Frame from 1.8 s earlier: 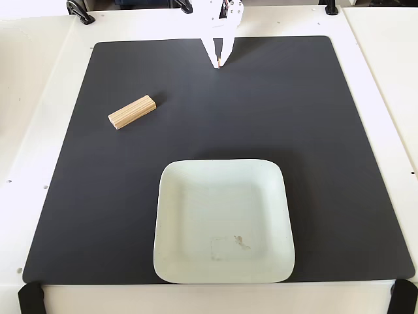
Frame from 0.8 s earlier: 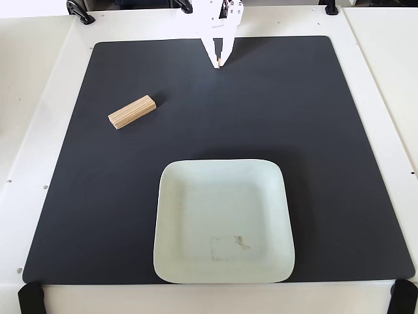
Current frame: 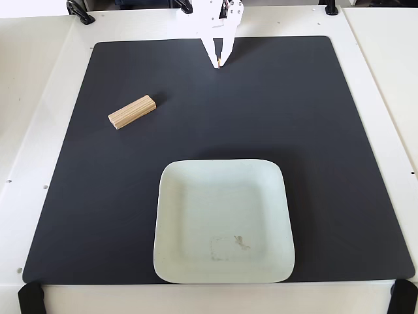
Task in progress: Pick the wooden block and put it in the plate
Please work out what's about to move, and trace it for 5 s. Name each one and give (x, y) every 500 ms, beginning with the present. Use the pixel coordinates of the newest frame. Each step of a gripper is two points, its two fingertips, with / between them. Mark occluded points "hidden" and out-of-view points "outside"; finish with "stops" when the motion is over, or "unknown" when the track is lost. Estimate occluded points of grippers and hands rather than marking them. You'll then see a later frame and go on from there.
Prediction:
wooden block: (132, 112) (132, 112) (132, 112) (132, 112) (132, 112) (132, 112) (131, 112) (135, 107) (155, 77) (190, 84) (222, 115)
white robot gripper: (217, 67)/(221, 65) (214, 61)/(219, 59) (179, 39)/(183, 38) (138, 55)/(141, 56) (125, 88)/(134, 99) (125, 104)/(140, 122) (126, 108)/(137, 122) (129, 104)/(139, 116) (146, 74)/(161, 84) (178, 86)/(200, 90) (208, 123)/(237, 121)

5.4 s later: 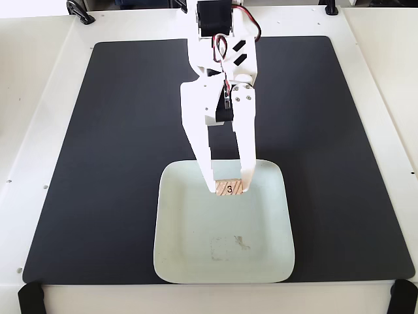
wooden block: (229, 186) (223, 188) (219, 188) (195, 220) stops
white robot gripper: (214, 192)/(244, 190) (207, 193)/(238, 192) (204, 193)/(236, 192) (203, 190)/(303, 159) (205, 189)/(239, 179) (205, 146)/(213, 144) (207, 74)/(213, 72) (213, 55)/(218, 53) (221, 71)/(225, 69) (216, 68)/(220, 66) (216, 68)/(220, 66)

